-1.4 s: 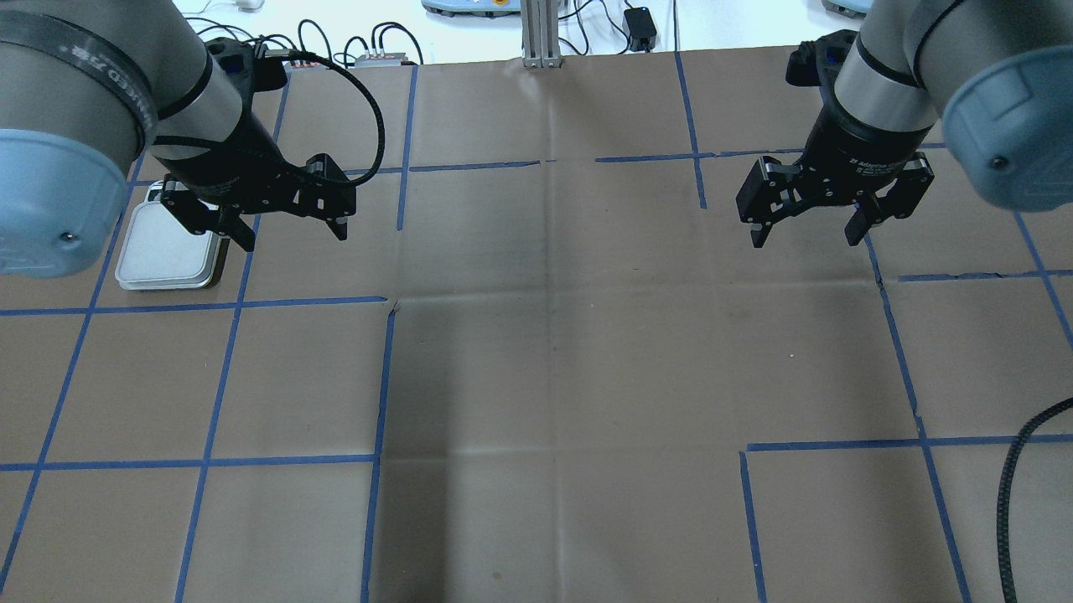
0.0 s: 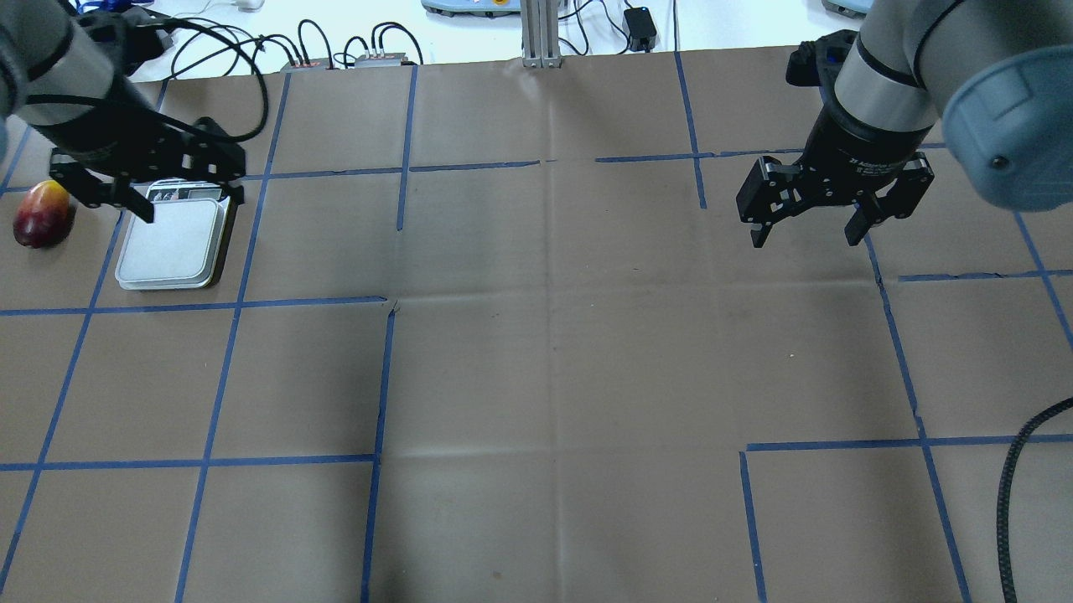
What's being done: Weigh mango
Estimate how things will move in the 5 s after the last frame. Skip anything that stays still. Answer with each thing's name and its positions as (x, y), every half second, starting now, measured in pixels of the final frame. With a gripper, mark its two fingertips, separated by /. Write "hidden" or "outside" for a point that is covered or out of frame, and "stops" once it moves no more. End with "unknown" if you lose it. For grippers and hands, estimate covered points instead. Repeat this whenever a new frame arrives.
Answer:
red-yellow mango: (44, 214) (44, 214) (44, 214) (44, 214) (44, 214) (44, 214) (23, 207) (3, 203) (126, 197) (160, 210) (166, 217)
robot's left gripper: (133, 216)/(218, 199) outside/(71, 192) outside/(11, 190) outside/(34, 195) (9, 213)/(61, 207) (25, 223)/(73, 217) (18, 213)/(53, 208) (14, 213)/(53, 206) (130, 203)/(169, 194) (158, 220)/(195, 212) (140, 213)/(194, 202)

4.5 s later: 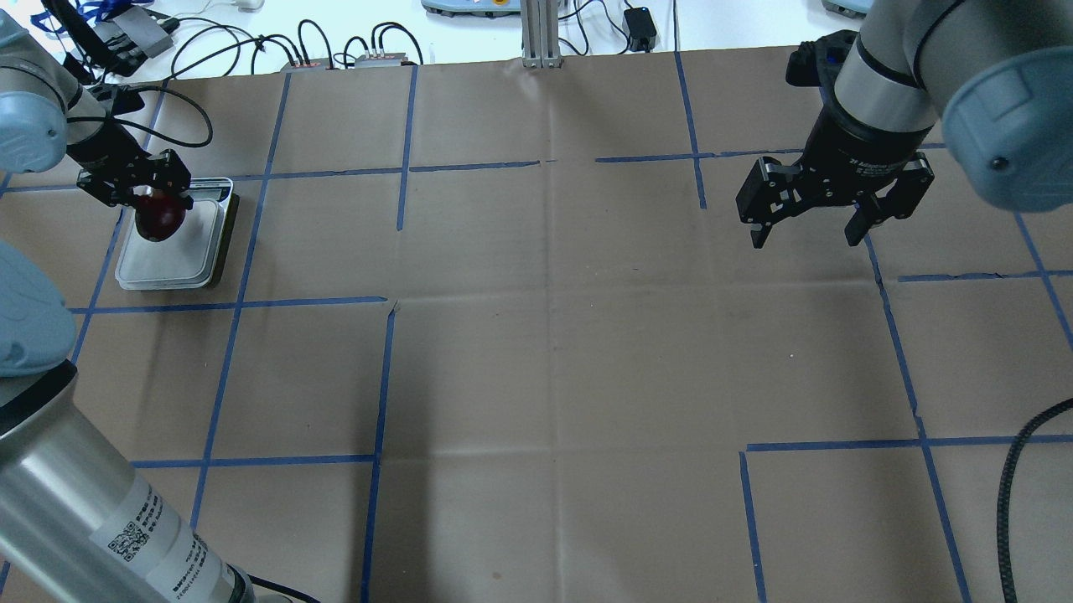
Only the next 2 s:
robot's left gripper: (158, 220)/(195, 212) (142, 214)/(195, 203) (98, 169)/(162, 153) (177, 141)/(256, 119) (269, 228)/(355, 207)

